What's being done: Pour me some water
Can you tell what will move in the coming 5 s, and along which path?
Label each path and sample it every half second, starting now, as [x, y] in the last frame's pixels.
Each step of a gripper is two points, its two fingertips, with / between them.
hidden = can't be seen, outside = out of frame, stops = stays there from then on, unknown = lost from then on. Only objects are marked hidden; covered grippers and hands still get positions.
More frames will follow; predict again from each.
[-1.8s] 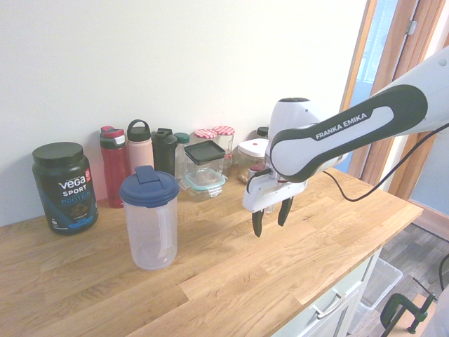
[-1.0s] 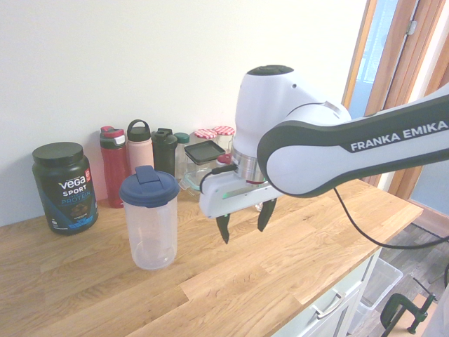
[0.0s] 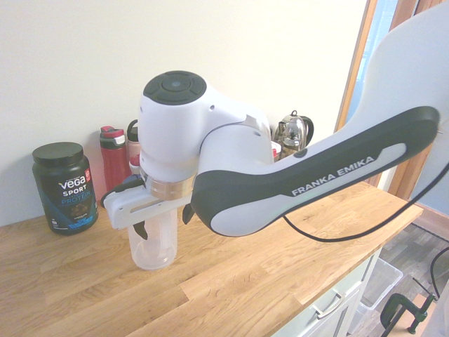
clear plastic pitcher with blue lid: [150, 218] [150, 216] [150, 214] [163, 212] [200, 208] [237, 203] [282, 197] [331, 188] [338, 179] [335, 173] [330, 171]
robot gripper with black fingers: [146, 239]/[186, 224] [150, 234]/[180, 223] [154, 229]/[173, 222] [171, 224]/[183, 219] [214, 216]/[223, 211] [256, 209]/[264, 203] [306, 200]/[310, 194] [355, 188]/[354, 184] [361, 176]/[359, 173] [351, 163]/[354, 159] [341, 155]/[346, 152]

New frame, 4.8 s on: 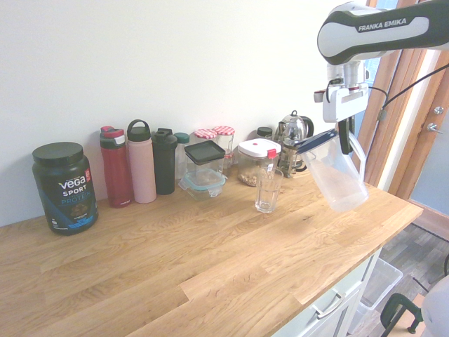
clear plastic pitcher with blue lid: [333, 170] [324, 173] [315, 175] [310, 177] [311, 177] [329, 163] [331, 169] [315, 167] [299, 172] [269, 181] [229, 195]
robot gripper with black fingers: [346, 154]/[351, 151] [333, 156]/[339, 153] [320, 159]/[326, 155] [314, 161]/[320, 157] [317, 161]/[323, 157] [342, 152]/[348, 150] [344, 168]/[351, 166] [323, 173]/[331, 171] [308, 179]/[317, 177] [279, 188]/[290, 186] [236, 204]/[247, 201]

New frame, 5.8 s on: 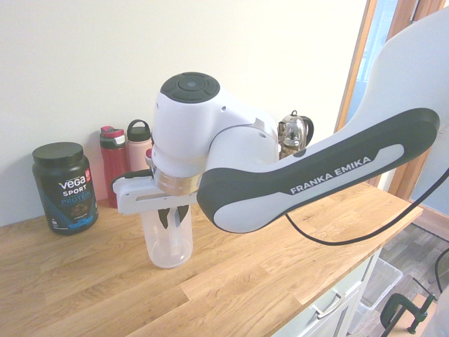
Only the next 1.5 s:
robot gripper with black fingers: [166, 229]/[180, 224] [166, 226]/[179, 223] [164, 233]/[181, 229] [160, 253]/[187, 246]

